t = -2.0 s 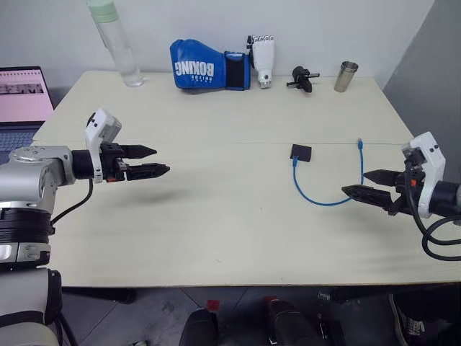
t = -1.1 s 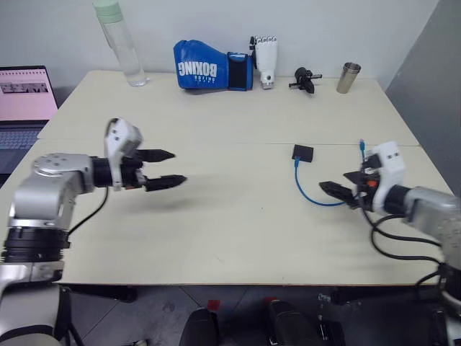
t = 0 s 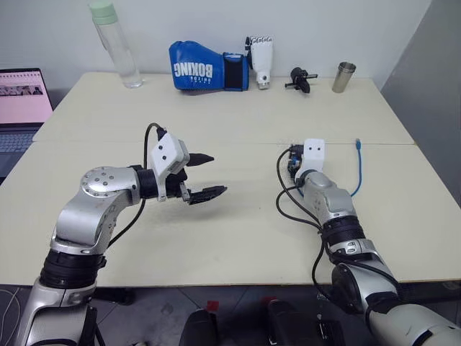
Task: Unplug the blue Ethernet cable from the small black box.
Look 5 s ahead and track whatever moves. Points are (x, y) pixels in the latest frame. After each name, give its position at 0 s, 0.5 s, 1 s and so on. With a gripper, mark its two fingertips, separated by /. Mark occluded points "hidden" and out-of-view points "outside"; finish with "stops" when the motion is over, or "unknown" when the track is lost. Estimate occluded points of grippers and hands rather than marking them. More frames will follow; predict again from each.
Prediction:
small black box: (300, 153) (298, 151) (289, 139) (268, 141) (261, 140) (260, 140) stops
blue Ethernet cable: (333, 179) (336, 179) (348, 166) (335, 163) (328, 162) (327, 162) (321, 160) (323, 161) (323, 162) (323, 165) (322, 169)
left gripper: (214, 159)/(227, 188) (213, 157)/(227, 186) (225, 126)/(238, 143) (250, 131)/(258, 148) (260, 133)/(267, 146) (262, 138)/(266, 143) stops
right gripper: (303, 160)/(290, 163) (300, 161)/(296, 162) (304, 146)/(302, 150) (286, 144)/(284, 149) (278, 142)/(278, 149) (277, 141)/(277, 150) (290, 132)/(285, 169) (274, 133)/(271, 155) (274, 134)/(270, 155) (277, 141)/(272, 156) (280, 149)/(273, 157)

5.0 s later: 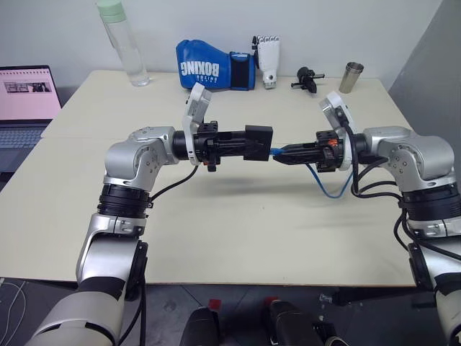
small black box: (258, 143) (258, 143) (258, 144) (258, 144) (245, 145) (244, 151) (245, 152) (227, 138) (197, 142) (196, 150) (197, 156)
blue Ethernet cable: (322, 169) (322, 169) (321, 169) (321, 169) (333, 175) (344, 187) (344, 183) (349, 185) stops
left gripper: (261, 141)/(264, 145) (261, 141)/(264, 145) (261, 141)/(264, 145) (260, 142)/(264, 146) (247, 143)/(250, 148) (246, 149)/(250, 154) (248, 150)/(251, 154) (230, 135)/(234, 139) (197, 140)/(202, 143) (178, 142)/(189, 151) (156, 141)/(173, 155)
right gripper: (280, 149)/(273, 157) (275, 148)/(271, 155) (272, 149)/(270, 154) (272, 149)/(270, 154) (296, 155)/(294, 159) (322, 174)/(321, 177) (324, 174)/(306, 187) (307, 136)/(300, 163) (276, 161)/(259, 190) (290, 167)/(273, 194) (316, 168)/(298, 192)

